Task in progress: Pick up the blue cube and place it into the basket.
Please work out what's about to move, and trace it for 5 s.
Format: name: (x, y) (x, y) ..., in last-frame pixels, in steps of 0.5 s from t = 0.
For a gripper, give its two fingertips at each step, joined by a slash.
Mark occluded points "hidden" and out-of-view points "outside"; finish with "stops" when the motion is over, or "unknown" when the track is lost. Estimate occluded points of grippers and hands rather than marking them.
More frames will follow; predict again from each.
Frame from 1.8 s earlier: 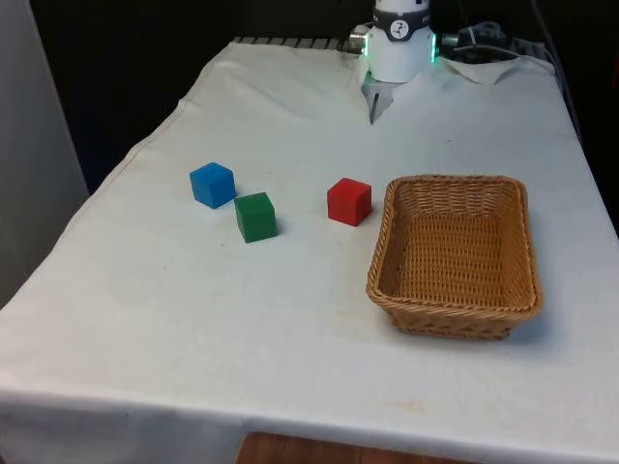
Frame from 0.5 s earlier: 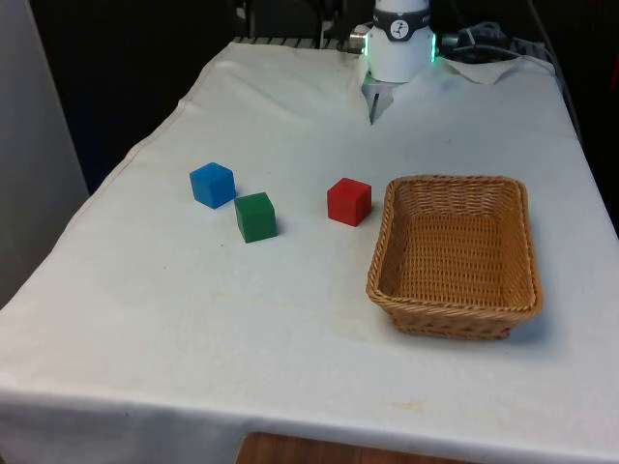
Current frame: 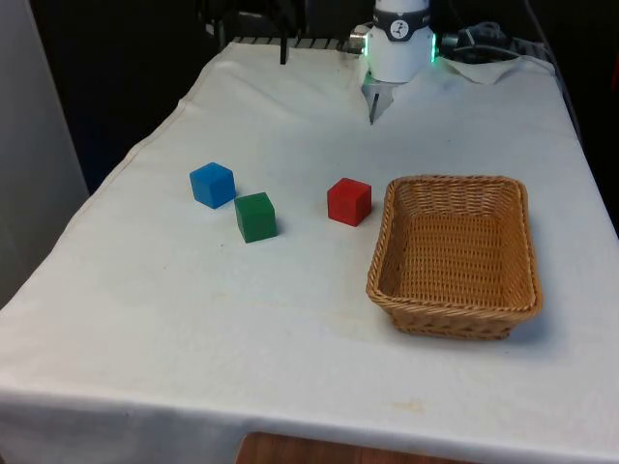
blue cube: (213, 186) (213, 186) (213, 186) (213, 186) (213, 186) (213, 186) (210, 185) (210, 185) (209, 184) (209, 181) (209, 168)
black two-finger gripper: (221, 48)/(283, 63) (208, 66)/(269, 80) (204, 88)/(260, 106) (200, 110)/(252, 131) (193, 130)/(241, 154) (184, 149)/(228, 175) (177, 162)/(219, 189) (182, 170)/(222, 195) (189, 174)/(220, 196) (195, 174)/(219, 195) (195, 161)/(220, 182)

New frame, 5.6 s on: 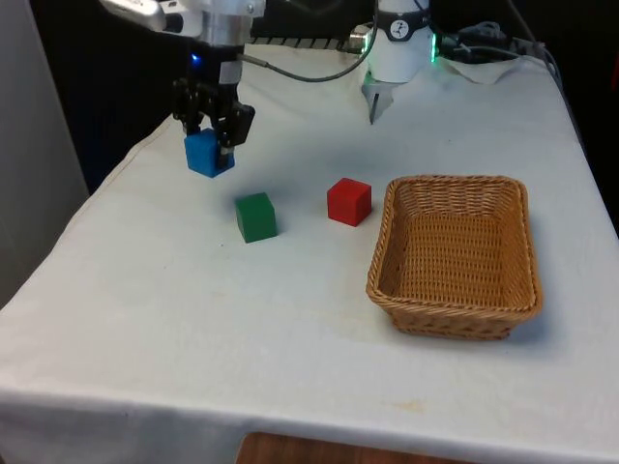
blue cube: (209, 153) (216, 140) (236, 141) (257, 141) (282, 140) (313, 138) (348, 141) (384, 150) (419, 167) (440, 189) (452, 217)
black two-finger gripper: (194, 145)/(221, 167) (200, 132)/(228, 155) (220, 133)/(250, 155) (239, 133)/(271, 155) (262, 132)/(297, 153) (293, 131)/(331, 151) (328, 135)/(367, 155) (363, 145)/(404, 164) (397, 161)/(439, 181) (419, 184)/(460, 204) (431, 211)/(473, 231)

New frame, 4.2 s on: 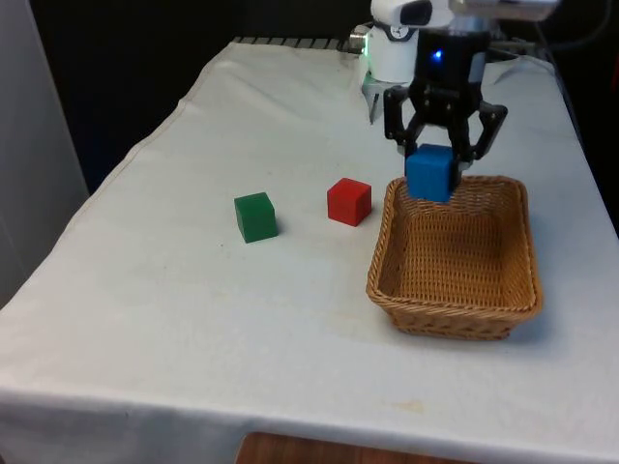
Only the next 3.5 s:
blue cube: (432, 173) (445, 200) (457, 228) (460, 242) (461, 249) stops
black two-finger gripper: (411, 168)/(453, 188) (424, 195)/(465, 215) (437, 222)/(478, 242) (432, 233)/(485, 254) (423, 234)/(492, 255) (423, 217)/(495, 238) (418, 178)/(491, 199) (388, 145)/(462, 165)

